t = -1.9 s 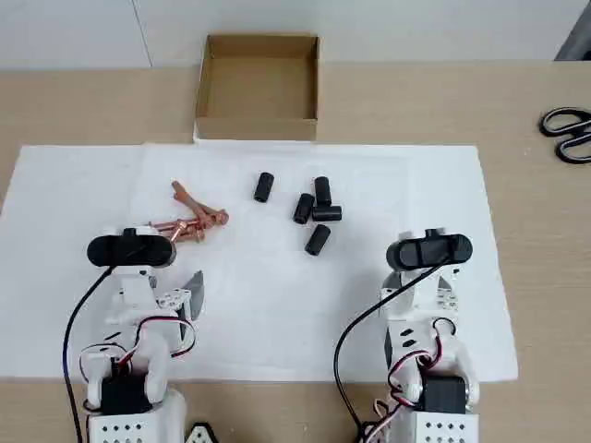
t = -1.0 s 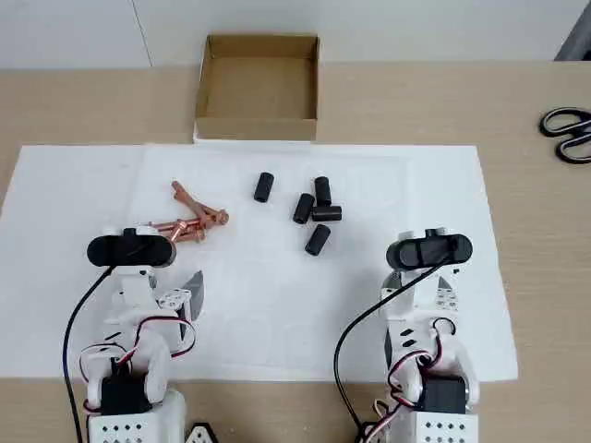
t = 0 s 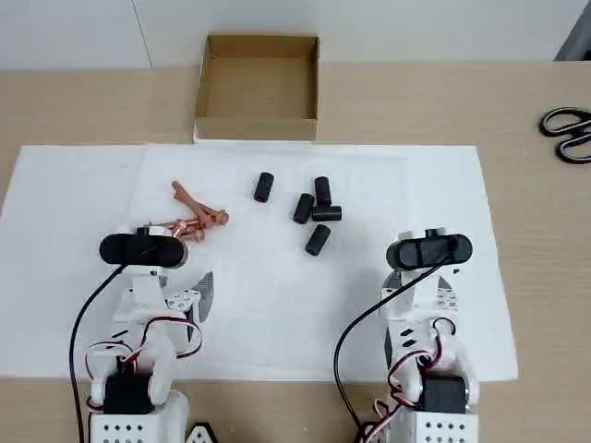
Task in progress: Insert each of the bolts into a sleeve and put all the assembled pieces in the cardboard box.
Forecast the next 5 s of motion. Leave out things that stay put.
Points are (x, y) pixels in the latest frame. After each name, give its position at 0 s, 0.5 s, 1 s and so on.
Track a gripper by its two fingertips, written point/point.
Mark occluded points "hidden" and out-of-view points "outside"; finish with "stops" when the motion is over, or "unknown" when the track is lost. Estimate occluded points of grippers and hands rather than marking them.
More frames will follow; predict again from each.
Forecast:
left gripper: (163, 265)/(212, 271) (166, 265)/(217, 272) (109, 258)/(158, 258) (90, 217)/(141, 209) (92, 218)/(143, 210) stops
right gripper: (393, 270)/(437, 271) (393, 270)/(437, 271) (440, 265)/(486, 268) (441, 247)/(486, 252) (403, 234)/(445, 237) (365, 221)/(404, 223) (327, 209)/(364, 209) (300, 222)/(334, 230) (305, 232)/(335, 243) stops

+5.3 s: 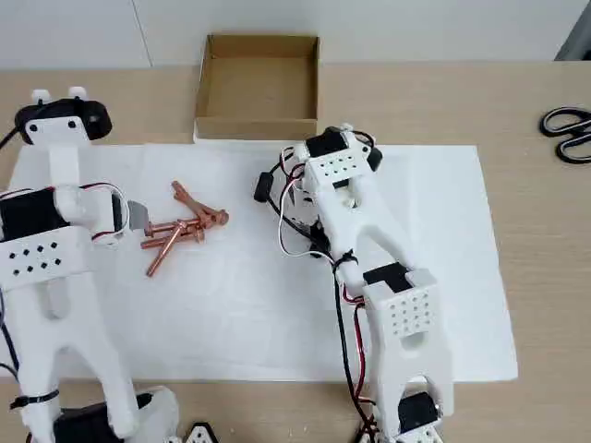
copper bolt: (166, 248) (166, 248) (166, 248) (166, 248) (165, 245) (162, 238) (160, 230) (168, 230) (135, 193) (122, 170) (128, 174)
copper bolt: (173, 226) (173, 226) (173, 226) (173, 226) (173, 221) (173, 207) (173, 194) stops
copper bolt: (202, 209) (202, 209) (202, 209) (202, 209) (203, 206) (207, 200) (210, 194) stops
copper bolt: (192, 204) (192, 204) (192, 204) (192, 204) (193, 200) (194, 189) (196, 179) stops
copper bolt: (174, 239) (174, 239) (174, 239) (174, 239) (173, 236) (170, 228) (168, 220) (174, 238) stops
black sleeve: (319, 242) (352, 218) (379, 199) (380, 199) (381, 199) (381, 199) (381, 199) (381, 199) hidden (373, 170) (365, 185)
left gripper: (96, 220)/(146, 212) (109, 228)/(156, 223) (124, 236)/(165, 233) (142, 239)/(173, 242) (153, 238)/(176, 244) (154, 231)/(171, 236) (155, 224)/(166, 228) (165, 218)/(178, 223) (125, 186)/(145, 189) (112, 167)/(134, 164) (120, 170)/(141, 164)
right gripper: (310, 234)/(330, 242) (342, 210)/(363, 215) (368, 191)/(390, 194) (369, 191)/(392, 194) (370, 191)/(392, 194) (370, 191)/(392, 194) (370, 191)/(392, 194) (370, 191)/(392, 194) (356, 173)/(379, 173) (354, 168)/(380, 164) (349, 186)/(377, 178)

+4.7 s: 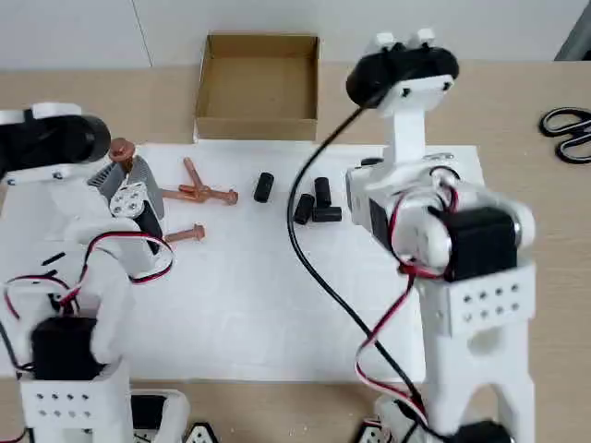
copper bolt: (124, 166) (130, 179) (179, 184) (219, 188) (245, 193) (262, 196) (270, 199) (278, 205) (284, 212) (288, 219) (289, 228)
black sleeve: (373, 170) (359, 196) (326, 229) (308, 250) (313, 254) (323, 257) (318, 258) (311, 259) (309, 259) (306, 259) (302, 260)
left gripper: (115, 162)/(137, 157) (124, 175)/(143, 168) (171, 179)/(190, 173) (210, 182)/(229, 178) (235, 186)/(254, 182) (250, 188)/(269, 185) (258, 193)/(277, 189) (267, 199)/(286, 195) (273, 206)/(292, 203) (278, 213)/(297, 211) (280, 223)/(297, 222)
right gripper: (358, 171)/(386, 165) (344, 196)/(371, 187) (311, 228)/(337, 219) (294, 249)/(319, 240) (299, 253)/(323, 243) (309, 255)/(333, 247) (305, 257)/(329, 248) (298, 258)/(322, 248) (297, 260)/(319, 248) (295, 261)/(315, 248) (292, 262)/(312, 249)

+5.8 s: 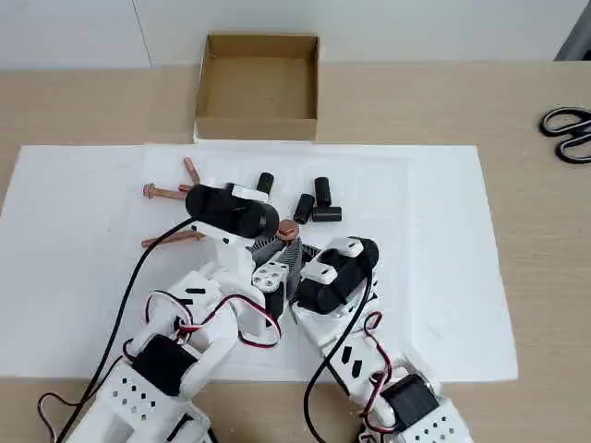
copper bolt: (290, 244) (295, 255) (304, 256) hidden hidden hidden hidden hidden hidden hidden (296, 99)
black sleeve: (296, 260) (296, 262) (305, 259) hidden hidden hidden hidden hidden hidden hidden (295, 111)
left gripper: (282, 239)/(298, 240) (281, 246)/(303, 269) (237, 241)/(280, 265) (163, 240)/(219, 248) (87, 246)/(145, 241) (90, 252)/(148, 247) (93, 256)/(151, 251) stops
right gripper: (287, 264)/(307, 250) (286, 263)/(308, 250) (292, 257)/(316, 245) (313, 234)/(338, 224) (341, 202)/(365, 192) (314, 142)/(335, 134) (291, 95)/(311, 88) (286, 99)/(309, 92) (282, 103)/(307, 96) (299, 78)/(327, 72) (331, 84)/(362, 78)

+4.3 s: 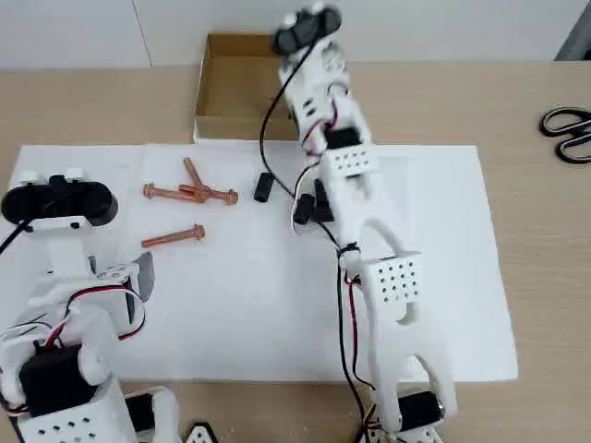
black sleeve: (322, 191) (322, 191) (322, 191) (322, 191) (322, 191) (322, 191) (324, 191) (327, 192) (330, 183) (332, 163) (338, 220)
right gripper: (289, 77)/(315, 70) (320, 82)/(350, 76) (339, 106)/(370, 103) (325, 152)/(354, 151) (309, 175)/(336, 175) (307, 183)/(334, 182) (312, 188)/(335, 186) (317, 188)/(337, 186) (319, 178)/(340, 176) (320, 158)/(343, 156) (327, 213)/(349, 212)

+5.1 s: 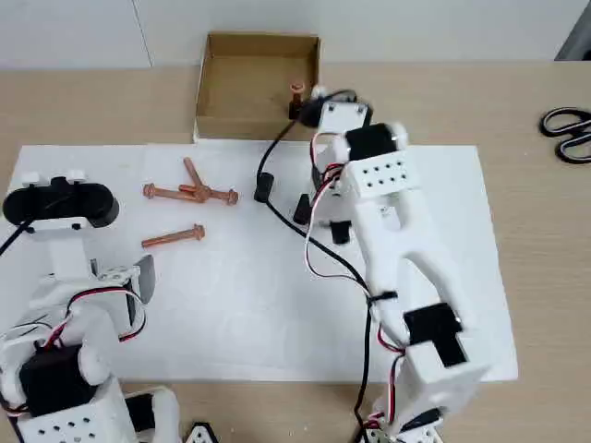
black sleeve: (339, 229) (340, 259) (340, 261) (341, 262) (340, 264) (337, 268) (335, 269) (334, 269) (339, 264) (352, 249) (365, 235)
right gripper: (328, 222)/(350, 221) (329, 253)/(350, 251) (328, 255)/(351, 252) (328, 256)/(353, 253) (325, 260)/(353, 255) (320, 267)/(350, 262) (321, 269)/(347, 264) (322, 271)/(345, 264) (328, 266)/(349, 259) (342, 251)/(362, 245) (355, 237)/(376, 232)

